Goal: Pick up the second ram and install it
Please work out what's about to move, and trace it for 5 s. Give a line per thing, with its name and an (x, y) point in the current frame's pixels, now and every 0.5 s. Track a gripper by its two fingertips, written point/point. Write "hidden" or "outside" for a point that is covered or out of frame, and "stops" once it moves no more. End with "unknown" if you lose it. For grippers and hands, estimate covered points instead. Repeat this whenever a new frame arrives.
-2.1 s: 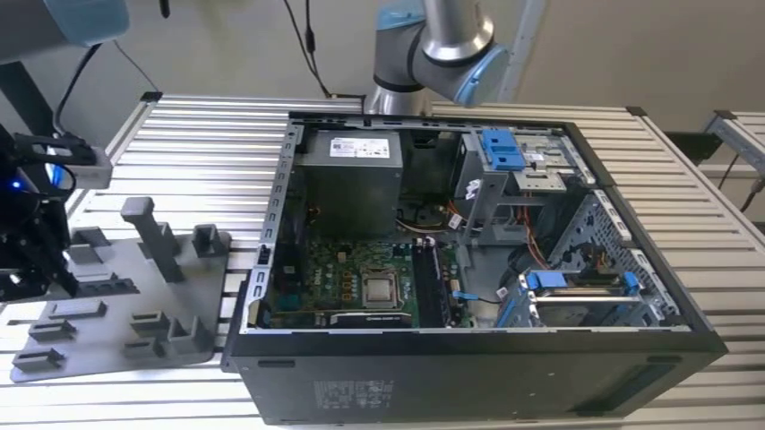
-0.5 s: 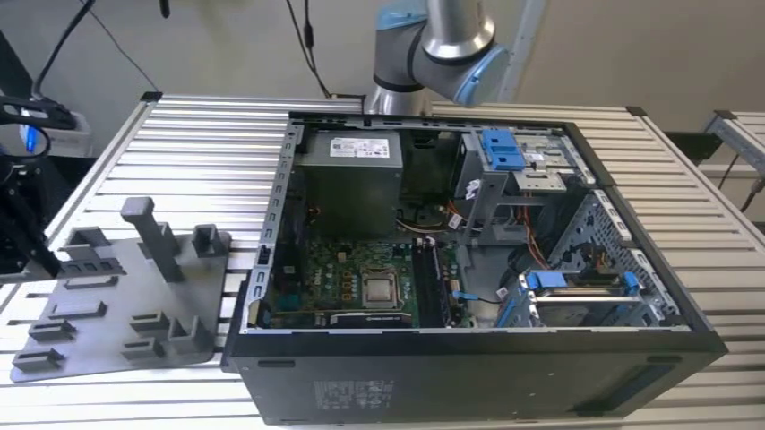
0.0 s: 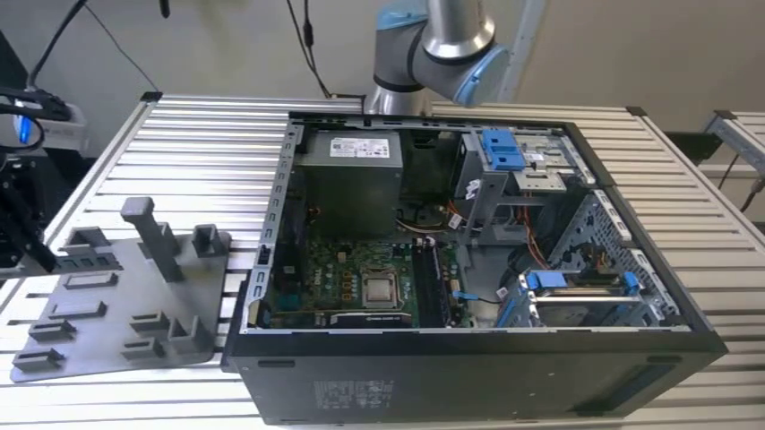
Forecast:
RAM stick with white label: (47, 265) (41, 260) (36, 254) (28, 245) (19, 236) (11, 226) (3, 217) (1, 212) (1, 209) stops
gripper: (40, 264)/(38, 268) (35, 259)/(33, 263) (30, 253)/(27, 257) (23, 246)/(21, 250) (14, 236)/(11, 240) (2, 224)/outside outside outside outside outside outside

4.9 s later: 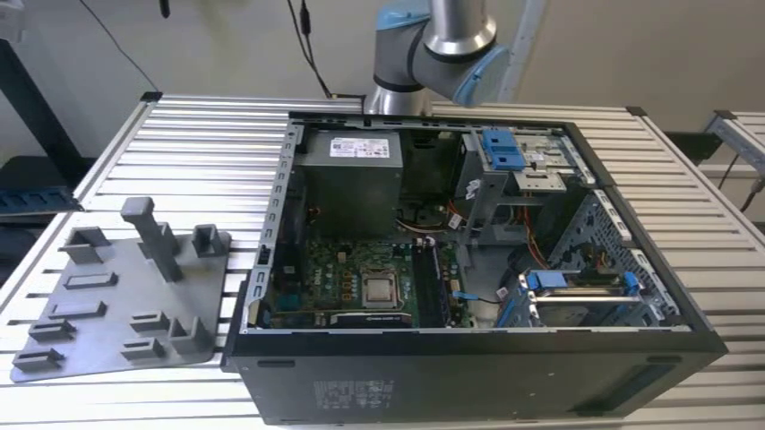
RAM stick with white label: (0, 203) (5, 203) (16, 203) (30, 203) (44, 203) (58, 204) (73, 204) (88, 204) (105, 204) (121, 204) (137, 204)
gripper: outside outside (14, 202)/(11, 206) (29, 202)/(27, 206) (44, 202)/(41, 206) (60, 202)/(58, 206) (76, 202)/(74, 206) (92, 202)/(90, 206) (109, 202)/(108, 206) (126, 202)/(124, 206) (142, 202)/(141, 206)

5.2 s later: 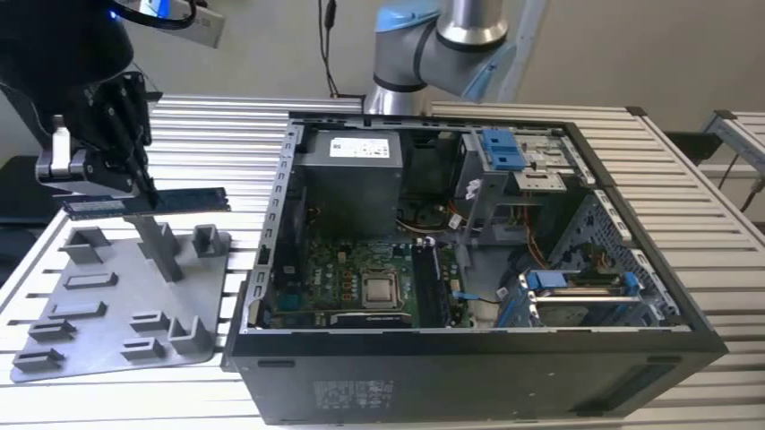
RAM stick with white label: (145, 204) (163, 204) (183, 204) (202, 204) (221, 204) (240, 204) (261, 203) (276, 203) (292, 204) (308, 204) (321, 204)
gripper: (150, 202)/(148, 206) (169, 202)/(168, 206) (189, 202)/(188, 206) (209, 202)/(208, 206) (230, 202)/(229, 206) (249, 202)/(248, 206) (267, 202)/(266, 206) (285, 202)/(285, 206) (304, 202)/(304, 206) (319, 202)/(319, 206) (324, 202)/(324, 206)

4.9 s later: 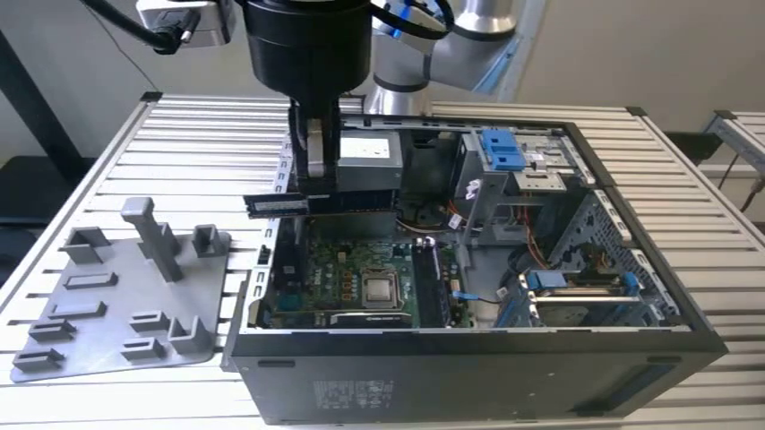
RAM stick with white label: (320, 204) (323, 204) (326, 204) (330, 204) (335, 203) (345, 203) (358, 203) (373, 203) (387, 202) (402, 202) (417, 202)
gripper: (323, 202)/(323, 206) (326, 202)/(326, 206) (328, 202)/(328, 206) (331, 202)/(331, 206) (337, 202)/(336, 206) (346, 201)/(346, 205) (360, 201)/(359, 205) (373, 201)/(372, 205) (388, 201)/(388, 205) (404, 201)/(404, 204) (421, 201)/(421, 204)

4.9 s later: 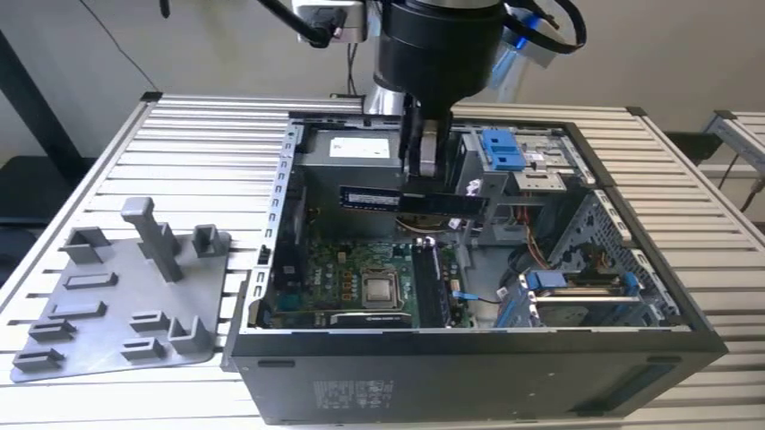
RAM stick with white label: (414, 202) (431, 202) (448, 202) (454, 202) (460, 202) (465, 202) (471, 202) (469, 194) (467, 186) (465, 178) (462, 169)
gripper: (417, 201)/(417, 204) (435, 201)/(435, 204) (450, 200)/(450, 204) (463, 200)/(463, 204) (470, 200)/(470, 204) (470, 200)/(471, 204) (470, 200)/(471, 204) (468, 195)/(469, 199) (465, 185)/(465, 188) (461, 173)/(461, 176) (456, 161)/(457, 164)

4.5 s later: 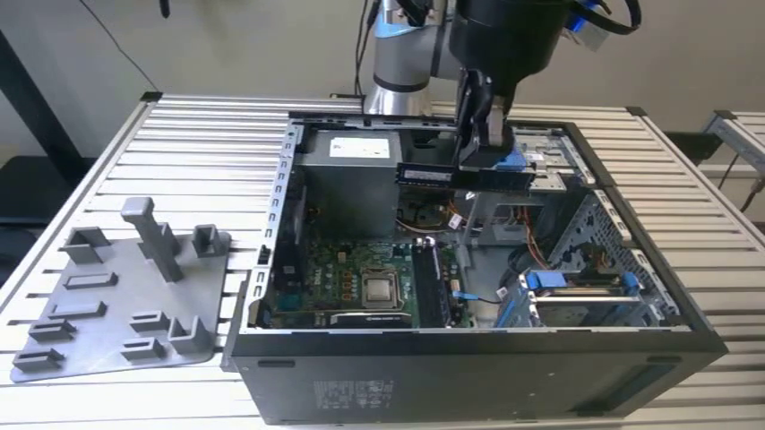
RAM stick with white label: (465, 178) (462, 169) (459, 160) (456, 152) stops
gripper: (461, 173)/(461, 176) (456, 161)/(457, 164) (453, 151)/(453, 154) stops

